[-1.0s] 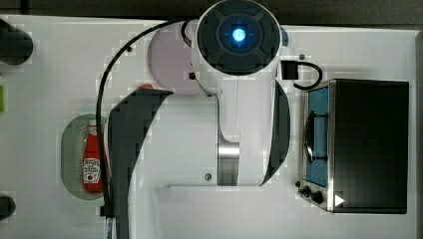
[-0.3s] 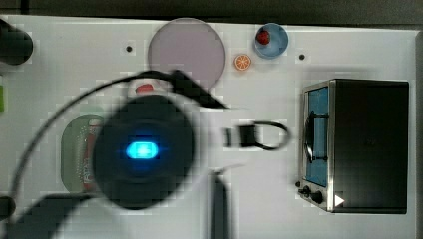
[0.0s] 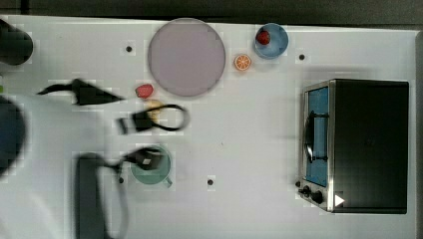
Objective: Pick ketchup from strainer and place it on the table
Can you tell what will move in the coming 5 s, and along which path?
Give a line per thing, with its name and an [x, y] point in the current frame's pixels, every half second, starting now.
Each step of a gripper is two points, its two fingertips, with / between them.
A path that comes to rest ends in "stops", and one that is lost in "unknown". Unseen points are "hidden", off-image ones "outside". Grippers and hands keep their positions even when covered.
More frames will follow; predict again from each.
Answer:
red ketchup bottle: hidden [95, 157] [95, 157] [95, 157] [95, 157] [94, 155] [87, 154] [59, 156] [63, 120] [104, 78] hidden
gripper: [149, 154]/[108, 135] [82, 165]/[44, 161] [68, 165]/[32, 164] [91, 170]/[60, 167] [105, 172]/[78, 170] [101, 167]/[82, 164] [96, 167]/[75, 165] [65, 174]/[42, 168] [52, 140]/[25, 132] [144, 92]/[121, 79] [238, 92]/[218, 80]

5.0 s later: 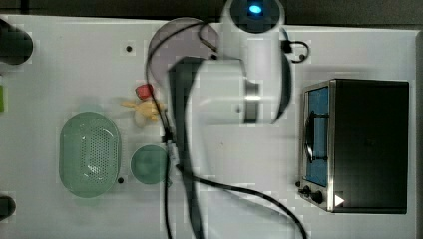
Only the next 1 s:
gripper: [243, 93]/[222, 81] [252, 112]/[232, 100] [230, 133]/[211, 125]

